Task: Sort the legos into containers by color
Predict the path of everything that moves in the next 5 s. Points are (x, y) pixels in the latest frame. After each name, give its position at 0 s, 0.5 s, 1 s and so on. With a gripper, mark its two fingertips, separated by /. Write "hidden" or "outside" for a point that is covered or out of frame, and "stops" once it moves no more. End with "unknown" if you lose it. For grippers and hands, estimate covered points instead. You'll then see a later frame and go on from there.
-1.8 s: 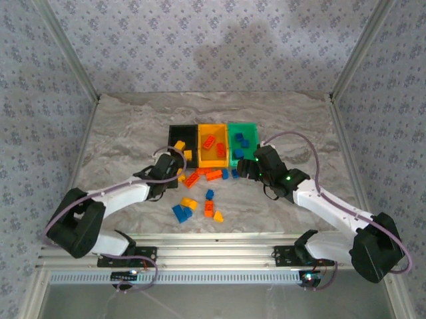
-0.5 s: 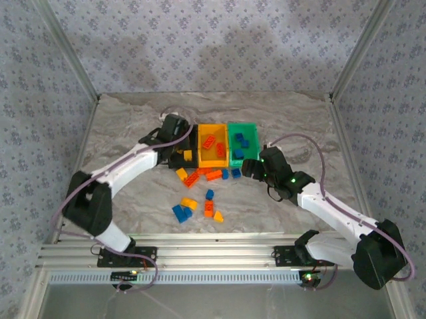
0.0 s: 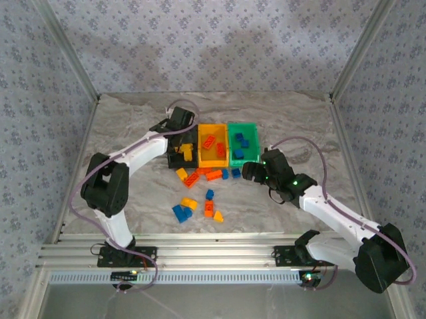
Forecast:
orange stepped brick: (209, 209) (209, 209) (209, 210) (209, 201) (209, 191) hidden (211, 153) stops
robot's left gripper: (173, 135)/(190, 133) (174, 158)/(198, 157) (154, 184)/(177, 180) (152, 187)/(175, 182) (151, 188)/(174, 183) (151, 189)/(174, 185) (154, 193)/(177, 191) (187, 188)/(205, 192) (204, 187)/(214, 191) (217, 178)/(222, 180) (242, 136)/(247, 136)
robot's right gripper: (247, 168)/(267, 172) (213, 196)/(232, 191) (200, 209)/(217, 201) (209, 207)/(218, 203) (210, 186)/(217, 183) (207, 140)/(214, 140) (200, 137)/(218, 136) (228, 160)/(248, 161) (247, 162)/(267, 166) (253, 165)/(274, 169) (257, 170)/(277, 175)

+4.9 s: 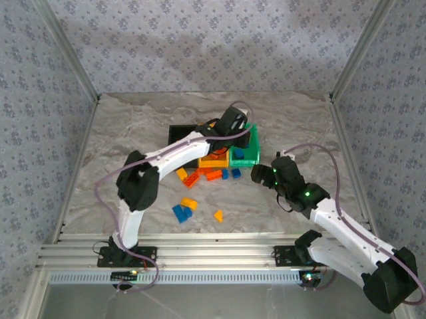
yellow wedge brick: (218, 216) (218, 216) (218, 216) hidden hidden hidden (178, 153) stops
robot's left gripper: (241, 136)/(246, 137) (240, 133)/(256, 135) (210, 140)/(233, 143) (160, 180)/(184, 178) (152, 186)/(176, 182) (147, 191)/(170, 186) (148, 194)/(171, 190) (158, 196)/(181, 195) (178, 190)/(196, 193) (156, 192)/(180, 192) (147, 195)/(171, 192)
robot's right gripper: (257, 169)/(277, 175) (256, 171)/(277, 177) (226, 203)/(246, 199) (213, 218)/(225, 210) (212, 214)/(218, 211) (183, 154)/(190, 151) (175, 143)/(184, 141) (180, 139)/(196, 136) (206, 162)/(223, 158) (195, 201)/(210, 190) (184, 201)/(200, 191)

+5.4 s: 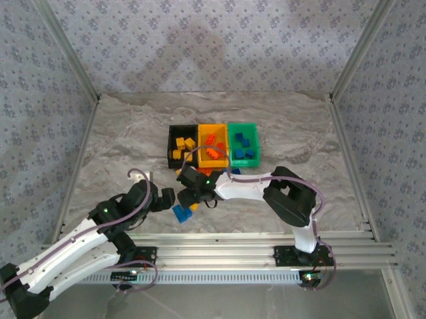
long yellow brick: (191, 205) (218, 207) (218, 208) hidden hidden hidden (180, 158) stops
robot's right gripper: (185, 199)/(200, 192) (211, 199)/(229, 193) (212, 208)/(224, 200) (213, 203)/(220, 198) (181, 153)/(189, 150) (170, 141)/(184, 136) (182, 149)/(200, 143) (181, 212)/(195, 199) (185, 218)/(196, 208) (185, 215)/(192, 209) (200, 208)/(204, 206)

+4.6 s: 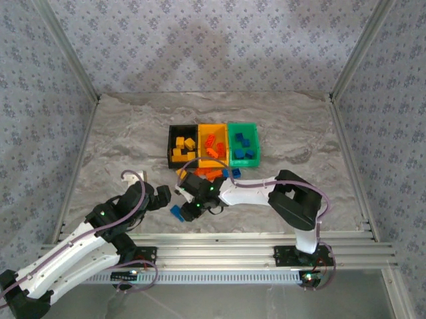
long blue brick: (178, 213) (177, 214) (177, 214) (177, 214) hidden hidden hidden (246, 144) hidden hidden (248, 143)
robot's left gripper: (141, 195)/(165, 189) (145, 196)/(168, 191) (150, 198)/(174, 193) (155, 203)/(177, 199) (170, 212)/(187, 212) (177, 215)/(181, 215) (209, 169)/(214, 170) (241, 134)/(246, 134) (238, 129)/(257, 132) (208, 148)/(231, 153) (169, 181)/(191, 181)
robot's right gripper: (186, 215)/(192, 209) (204, 203)/(208, 200) (236, 145)/(240, 145) (227, 133)/(244, 134) (230, 148)/(248, 148) (234, 151)/(252, 151) (245, 161)/(263, 162) (251, 170)/(270, 172) (251, 171)/(270, 173) (239, 176)/(258, 177) (233, 172)/(249, 173)

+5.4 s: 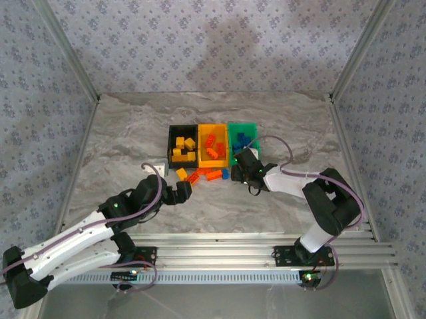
robot's left gripper: (165, 185)/(187, 184) (164, 187)/(187, 185) (162, 188)/(185, 186) (161, 188)/(183, 186) (158, 193)/(180, 190) (159, 191)/(182, 190) (181, 184)/(197, 187) (190, 184)/(200, 187) (190, 184)/(203, 188) (197, 184)/(203, 186) (197, 168)/(204, 170)
robot's right gripper: (236, 172)/(249, 173) (245, 173)/(262, 176) (243, 177)/(255, 178) (245, 170)/(253, 171) (237, 140)/(246, 141) (233, 132)/(250, 134) (239, 146)/(256, 147) (243, 145)/(260, 147) (244, 144)/(261, 147) (245, 145)/(262, 148) (246, 153)/(263, 156)

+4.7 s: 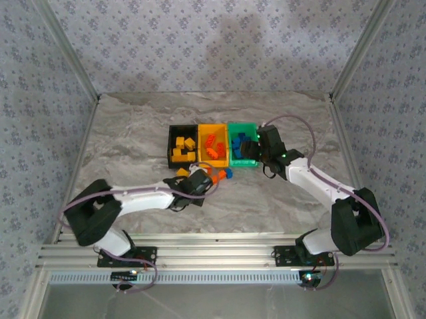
long orange brick: (218, 177) (218, 177) (218, 177) (218, 177) (218, 177) (219, 179) hidden hidden (211, 145) (207, 142) (207, 142)
tiny blue brick: (229, 173) (229, 173) (229, 173) hidden hidden hidden hidden (238, 176) stops
robot's left gripper: (193, 190)/(200, 192) (205, 147)/(211, 148) (207, 141)/(222, 141) (201, 147)/(222, 149) (167, 182)/(190, 182) (156, 184)/(178, 182) (155, 183)/(178, 182) (156, 188)/(179, 186) (157, 186)/(181, 184) (172, 176)/(191, 177) (180, 174)/(191, 175)
robot's right gripper: (246, 147)/(263, 150) (245, 160)/(262, 162) (237, 175)/(254, 176) (228, 180)/(243, 180) (210, 172)/(226, 175) (218, 175)/(226, 177) (230, 184)/(234, 185) (214, 143)/(218, 143) (206, 134)/(222, 135) (214, 140)/(233, 141) (219, 141)/(238, 142)

